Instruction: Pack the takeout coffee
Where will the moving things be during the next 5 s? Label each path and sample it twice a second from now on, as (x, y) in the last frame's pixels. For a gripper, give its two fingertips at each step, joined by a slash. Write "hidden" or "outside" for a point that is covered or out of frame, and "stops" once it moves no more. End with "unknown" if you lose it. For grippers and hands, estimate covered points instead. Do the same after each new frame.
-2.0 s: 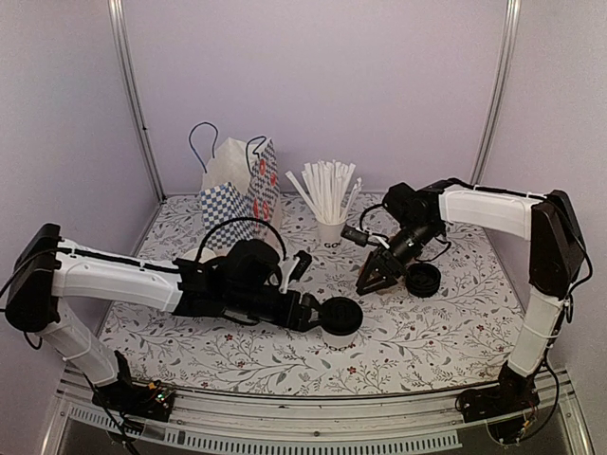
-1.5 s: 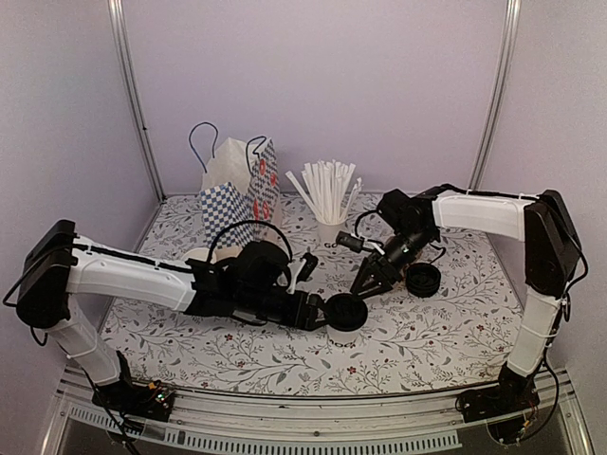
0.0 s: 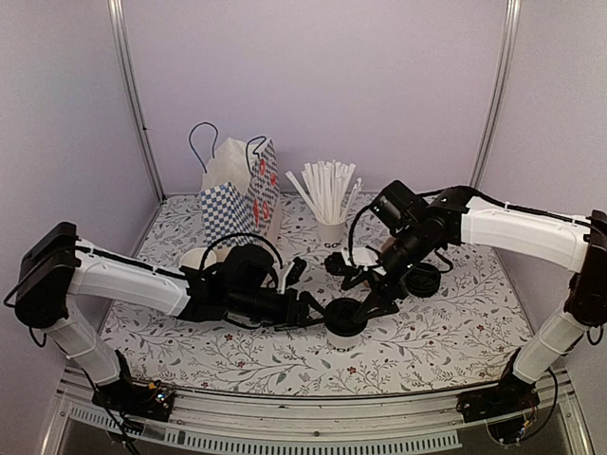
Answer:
robot's left gripper: (312, 320)/(329, 317) (311, 315)/(327, 312) (313, 318)/(328, 314) (318, 319)/(329, 317) (312, 312)/(327, 311) (312, 305)/(328, 307) (312, 308)/(329, 310) (315, 311)/(331, 312) (318, 315)/(334, 315) stops
robot's right gripper: (356, 320)/(345, 289) (351, 326)/(342, 297) (349, 325)/(343, 299) (350, 326)/(346, 300) (347, 325)/(343, 299) (352, 337)/(343, 301) (368, 304)/(364, 273) (381, 313)/(381, 306) (378, 318)/(378, 316) (374, 322)/(373, 321) (374, 324)/(375, 324)

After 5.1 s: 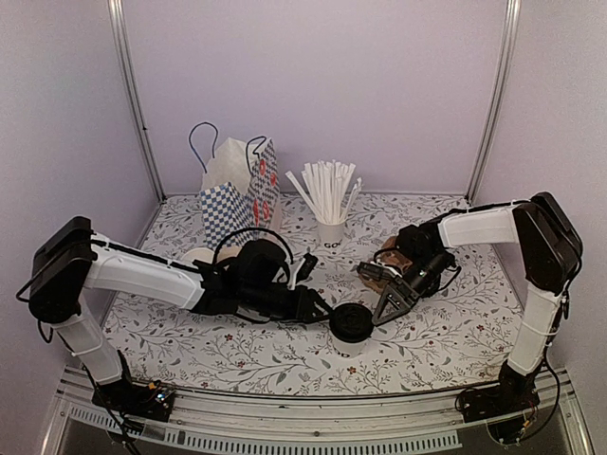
white coffee cup with black lid: (350, 330) (349, 330) (348, 329) (340, 323) (336, 320) stops
robot's left gripper: (321, 319)/(332, 318) (323, 320)/(331, 319) (322, 316)/(330, 315) (308, 314)/(320, 313) (303, 316)/(318, 316) (298, 309)/(314, 309) (301, 298)/(314, 296) (306, 307)/(317, 305) (308, 310)/(317, 308) (314, 306)/(318, 305) (306, 296)/(321, 296)
robot's right gripper: (373, 325)/(376, 326) (372, 327)/(376, 330) (371, 326)/(374, 328) (359, 308)/(362, 306) (355, 301)/(359, 295) (364, 307)/(368, 299) (363, 312)/(365, 306) (358, 317)/(360, 311) (357, 317)/(360, 313) (357, 318)/(360, 316) (356, 315)/(358, 310)

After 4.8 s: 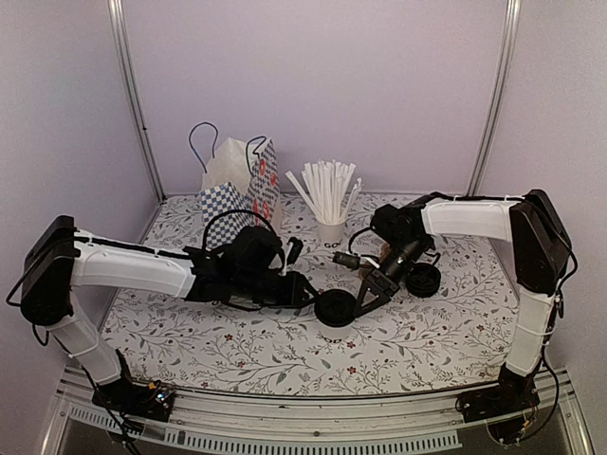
white coffee cup with black lid: (335, 317) (337, 317) (337, 318) (339, 321) (342, 326) stops
robot's left gripper: (309, 299)/(319, 298) (308, 290)/(325, 291) (294, 303)/(315, 302) (305, 311)/(323, 309) (307, 300)/(325, 299) (299, 296)/(317, 299) (311, 275)/(337, 294) (320, 263)/(349, 292) (330, 277)/(353, 307) (343, 283)/(364, 316) (336, 299)/(355, 333)
robot's right gripper: (356, 316)/(358, 312) (358, 314)/(358, 308) (365, 315)/(365, 309) (359, 307)/(359, 300) (366, 321)/(365, 313) (370, 318)/(368, 310) (396, 258)/(397, 246) (426, 234)/(437, 218) (446, 242)/(461, 223) (453, 243)/(469, 228) (452, 245)/(466, 228)

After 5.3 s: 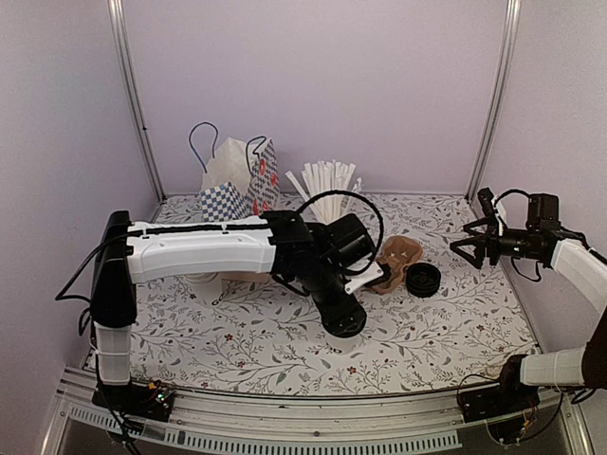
white coffee cup with black lid: (343, 327) (340, 320) (343, 302) (353, 295) (361, 309) (363, 310) (363, 310) (363, 310) (364, 311) (394, 282) (439, 244)
robot's left gripper: (340, 301)/(356, 330) (341, 298)/(356, 324) (322, 271)/(340, 294) (352, 271)/(368, 294) (359, 280)/(377, 308) (348, 267)/(369, 293) (281, 219)/(311, 228) (280, 224)/(310, 233) (280, 224)/(310, 233) (280, 223)/(311, 234) (285, 220)/(315, 232)
robot's right gripper: (452, 246)/(465, 229) (451, 246)/(464, 229) (450, 248)/(463, 232) (451, 249)/(462, 233) (434, 261)/(440, 238) (407, 285)/(407, 255) (371, 305)/(365, 274) (365, 316)/(357, 285) (365, 318)/(358, 289) (386, 297)/(384, 269) (443, 235)/(454, 218)

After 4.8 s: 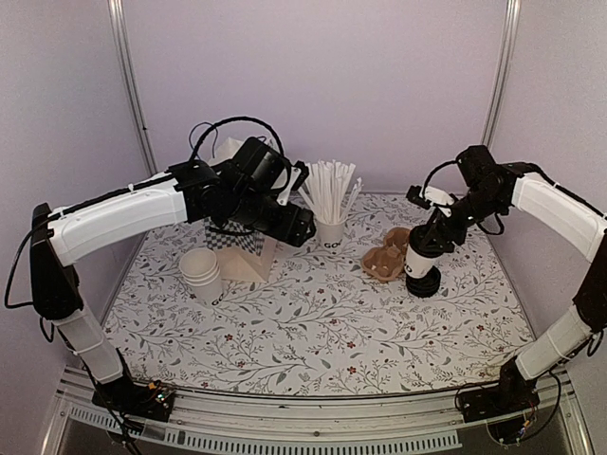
white coffee cup with black lid: (422, 252) (459, 235) (475, 245) (474, 249) stops
stack of white paper cups: (203, 277) (203, 277) (203, 277) (203, 277) (203, 277) (203, 276) (200, 272) (184, 266) (166, 262) stops
robot's left gripper: (283, 221)/(313, 233) (286, 220)/(315, 232) (269, 195)/(299, 207) (210, 232)/(242, 239) (170, 250)/(196, 247) (182, 255)/(193, 254) (185, 256)/(185, 256) (157, 252)/(157, 251) (136, 249)/(148, 246) (104, 194)/(136, 179) (123, 157)/(158, 146)
robot's right gripper: (420, 248)/(428, 227) (455, 228)/(469, 213) (469, 236)/(485, 226) (464, 237)/(486, 226) (462, 229)/(485, 219) (460, 230)/(482, 221) (458, 232)/(479, 223) (457, 232)/(478, 224) (457, 232)/(478, 224) (457, 231)/(478, 223) (458, 228)/(479, 219)

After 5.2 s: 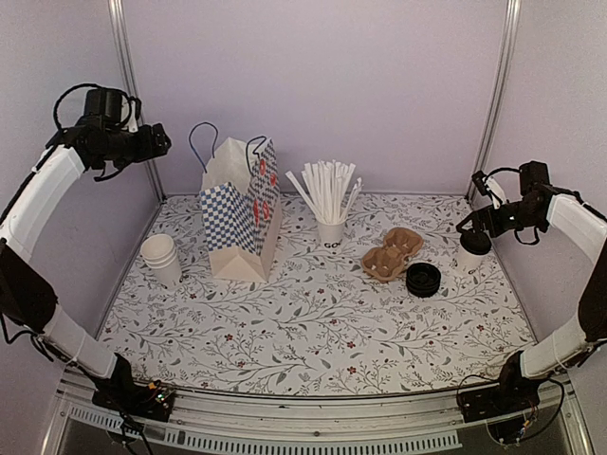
blue checkered paper bag: (241, 211) (242, 211) (239, 214) (231, 227) (250, 254) (275, 279) (304, 296) stops
stack of black lids: (423, 280) (423, 280) (423, 280) (423, 280) (423, 280) (423, 280) (423, 280) (424, 280) (430, 275) (433, 267) (432, 261)
robot's left gripper: (141, 153)/(171, 144) (201, 168)/(215, 164) (210, 173)/(210, 173) (197, 192)/(197, 192) (199, 212)/(199, 212) (225, 230)/(225, 230) (243, 214)/(254, 215) (210, 178)/(225, 183) (213, 191)/(229, 195) (208, 193)/(225, 198) (201, 192)/(218, 196)
robot's right gripper: (458, 228)/(479, 219) (458, 229)/(478, 219) (457, 231)/(477, 222) (456, 231)/(476, 222) (443, 228)/(460, 213) (424, 255)/(436, 234) (420, 274)/(430, 249) (406, 298)/(409, 285) (416, 294)/(419, 283) (409, 273)/(414, 260) (390, 248)/(400, 233)

